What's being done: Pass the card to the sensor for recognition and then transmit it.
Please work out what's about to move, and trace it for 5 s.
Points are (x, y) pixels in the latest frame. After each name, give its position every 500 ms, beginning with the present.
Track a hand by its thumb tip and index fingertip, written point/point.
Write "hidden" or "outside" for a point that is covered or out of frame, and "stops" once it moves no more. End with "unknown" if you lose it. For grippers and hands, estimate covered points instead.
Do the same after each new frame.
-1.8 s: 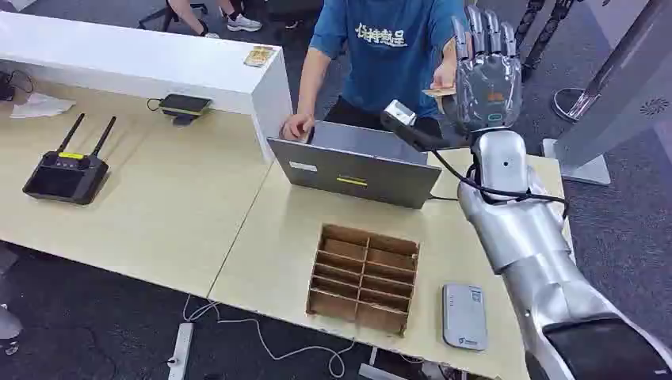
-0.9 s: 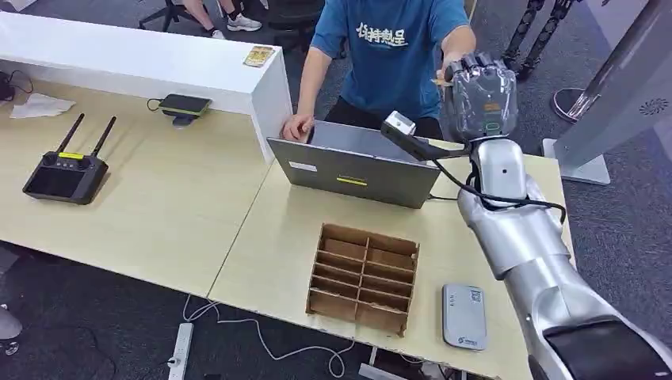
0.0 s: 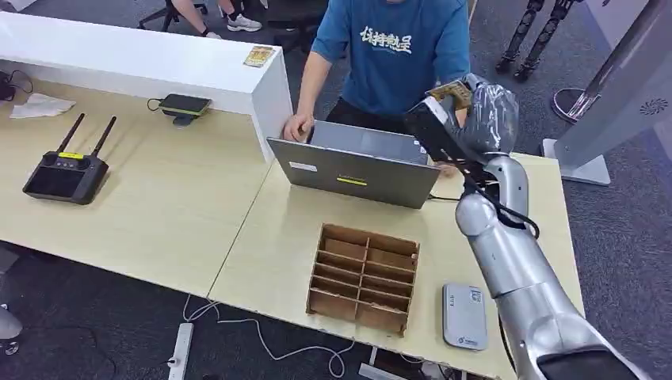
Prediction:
gold printed card: (450, 97) (457, 159) (463, 222) (465, 258) (467, 283) (471, 294) (474, 303) stops
robot hand: (446, 100)/(455, 86) (458, 161)/(465, 149) (469, 222)/(475, 211) (471, 258)/(477, 248) (473, 283)/(479, 273) (477, 294)/(483, 284) (479, 303)/(486, 293) (479, 303)/(486, 294) stops

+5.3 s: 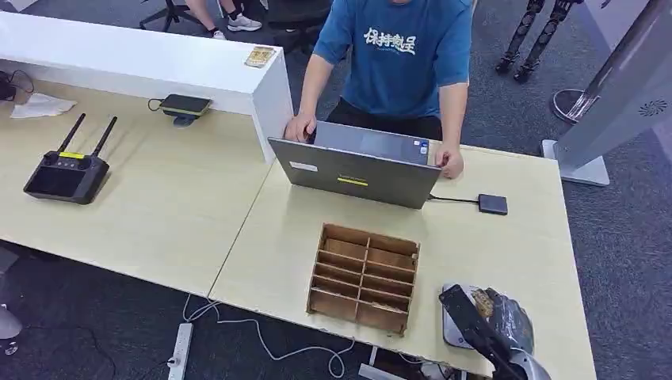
gold printed card: (475, 304) (475, 304) (477, 290) (487, 240) (503, 167) (515, 100) (487, 82) (327, 57) (267, 54) stops
robot hand: (472, 305)/(484, 294) (472, 305)/(484, 294) (475, 292)/(485, 279) (485, 243)/(494, 230) (501, 170)/(511, 156) (514, 104)/(523, 88) (518, 95)/(529, 71) (517, 102)/(532, 61) (491, 154)/(519, 75) (480, 215)/(529, 160) (492, 265)/(554, 216)
human hand on the right: (438, 161)/(442, 170) (438, 161)/(442, 170) (437, 161)/(442, 170) (442, 153)/(445, 163) (459, 129)/(465, 138) (494, 95)/(512, 92) (476, 84)/(488, 76) (336, 65)/(336, 55) (275, 61)/(269, 52) (417, 141)/(419, 149) (433, 156)/(435, 165)

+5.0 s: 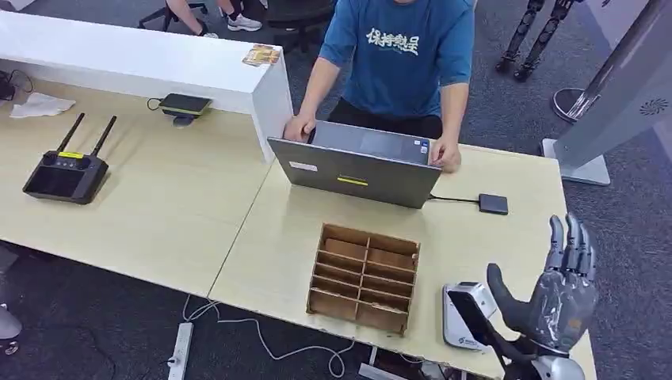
robot hand: (492, 265)/(554, 216) (502, 297)/(567, 252) (508, 310)/(572, 266) (503, 324)/(563, 279) (483, 338)/(529, 289) (448, 345)/(481, 291) (413, 341)/(435, 284) (387, 331)/(411, 274) (377, 333)/(400, 275) (379, 335)/(391, 278) (383, 332)/(385, 276)

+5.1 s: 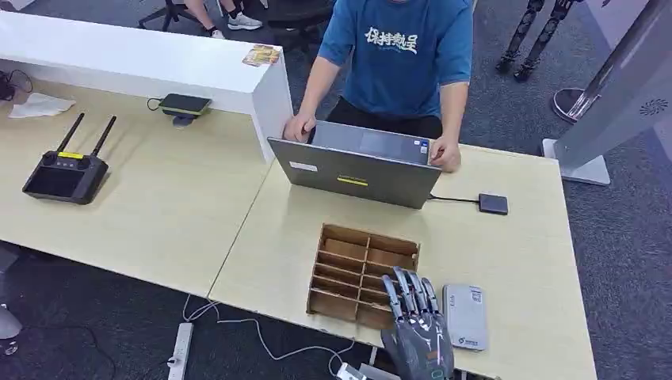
robot hand: (384, 331)/(384, 276) (391, 326)/(386, 269) (399, 331)/(392, 270) (401, 331)/(394, 270) (401, 331)/(394, 269) (410, 334)/(408, 273) (399, 337)/(402, 276) (387, 334)/(395, 272) stops

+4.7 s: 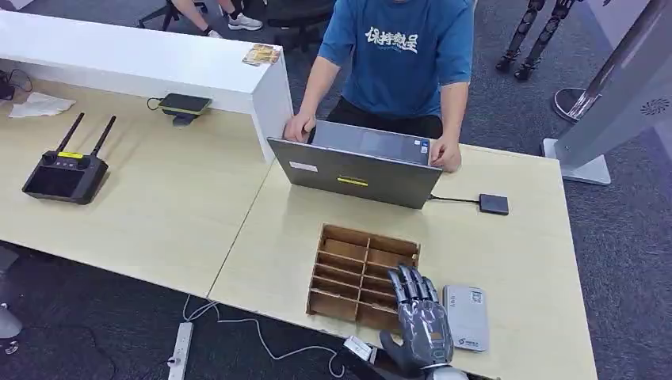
gold printed card: (388, 309) (388, 309) (389, 310) (389, 310) (390, 313) (391, 308) (413, 270) (452, 204) (457, 134) (443, 95) (438, 91)
robot hand: (383, 333)/(391, 271) (382, 334)/(391, 272) (384, 328)/(388, 285) (386, 322)/(385, 299) (388, 319)/(386, 305) (388, 312)/(386, 300) (417, 275)/(415, 264) (456, 206)/(457, 194) (458, 133)/(466, 119) (439, 98)/(445, 82) (433, 95)/(438, 79)
human hand on the right: (432, 155)/(433, 164) (432, 155)/(433, 164) (432, 155)/(433, 164) (432, 155)/(433, 164) (432, 155)/(433, 164) (432, 155)/(433, 164) (432, 155)/(433, 164) (433, 153)/(434, 161) (447, 110)/(434, 103) (443, 87)/(445, 89) (438, 84)/(445, 90)

